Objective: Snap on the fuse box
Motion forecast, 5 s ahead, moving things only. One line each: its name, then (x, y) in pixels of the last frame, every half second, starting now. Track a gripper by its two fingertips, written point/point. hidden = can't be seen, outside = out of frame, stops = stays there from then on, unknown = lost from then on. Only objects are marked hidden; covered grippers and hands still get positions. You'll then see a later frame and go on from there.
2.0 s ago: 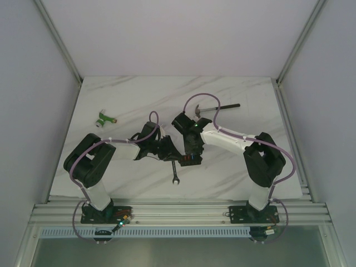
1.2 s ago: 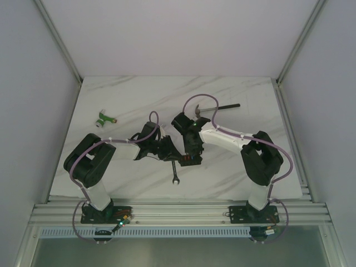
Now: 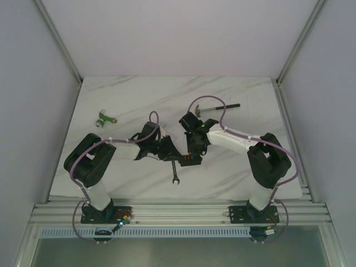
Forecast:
robot's left gripper: (180, 159)/(182, 158) (180, 159)/(182, 158) (180, 159)/(182, 158) (180, 159)/(182, 158) (175, 162)/(178, 161) (174, 162)/(179, 159) (178, 158)/(185, 154) stops
robot's right gripper: (193, 156)/(194, 156) (193, 156)/(193, 156) (193, 156)/(194, 156) (193, 156)/(194, 156) (192, 151)/(194, 151) (191, 148)/(195, 146) (192, 151)/(196, 150) (195, 152)/(196, 152) stops

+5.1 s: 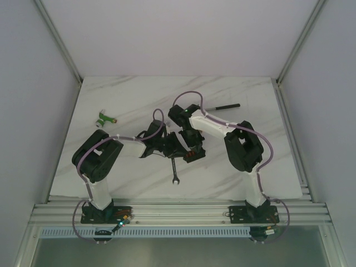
robot's left gripper: (184, 156)/(188, 153) (183, 156)/(187, 154) (181, 158)/(187, 155) (181, 159)/(188, 156) (182, 160)/(188, 157) (181, 162)/(188, 159) (180, 162)/(187, 159) (182, 156)/(188, 154) stops
robot's right gripper: (196, 153)/(197, 152) (194, 156)/(198, 154) (190, 150)/(196, 148) (192, 156)/(196, 155) (194, 156)/(196, 156) (193, 154)/(196, 154) stops

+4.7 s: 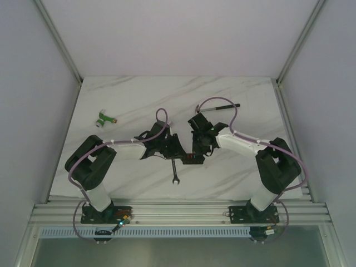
robot's left gripper: (182, 157)/(186, 156) (182, 158)/(186, 157) (181, 163)/(186, 162) (170, 154)/(181, 158) (178, 151)/(186, 160) (186, 151)/(192, 159) (186, 152)/(191, 160) (186, 154)/(191, 161) stops
robot's right gripper: (196, 154)/(196, 154) (196, 152)/(196, 152) (194, 150)/(194, 150) (189, 147)/(198, 144) (191, 147)/(196, 145) (192, 151)/(196, 149) (194, 152)/(196, 151) (195, 152)/(197, 151) (198, 152)/(199, 151) stops

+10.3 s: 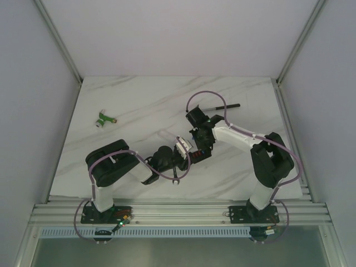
black fuse box: (201, 156) (201, 156) (201, 156) (201, 156) (200, 156) (200, 156) (200, 156) (200, 156) (196, 159) stops
robot's left gripper: (192, 153)/(196, 159) (191, 153)/(196, 159) (191, 153)/(196, 159) (191, 153)/(196, 159) (191, 153)/(196, 159) (191, 154)/(196, 160) (191, 154)/(196, 160) (191, 154)/(195, 160) (187, 157)/(191, 163) (180, 149)/(190, 160) (164, 141)/(178, 147)
robot's right gripper: (202, 149)/(202, 149) (203, 150)/(203, 150) (202, 151)/(202, 151) (201, 152)/(201, 152) (201, 151)/(202, 150) (202, 153)/(204, 152) (203, 152)/(203, 152) (202, 154)/(202, 154) (196, 149)/(202, 147) (194, 140)/(201, 135) (189, 137)/(193, 130)

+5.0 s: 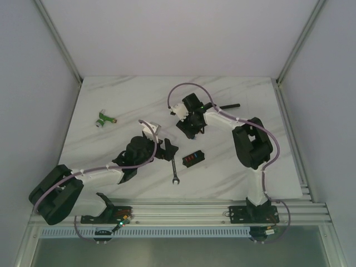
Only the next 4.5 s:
small blue fuse: (194, 138) hidden hidden (195, 139) hidden (211, 131) stops
robot's right gripper: (189, 137)/(193, 131) (190, 140)/(193, 135) (192, 139)/(194, 136) (192, 139)/(195, 136) (194, 135)/(195, 134) (205, 128)/(212, 127) (207, 128)/(216, 126) (207, 129)/(214, 128) stops

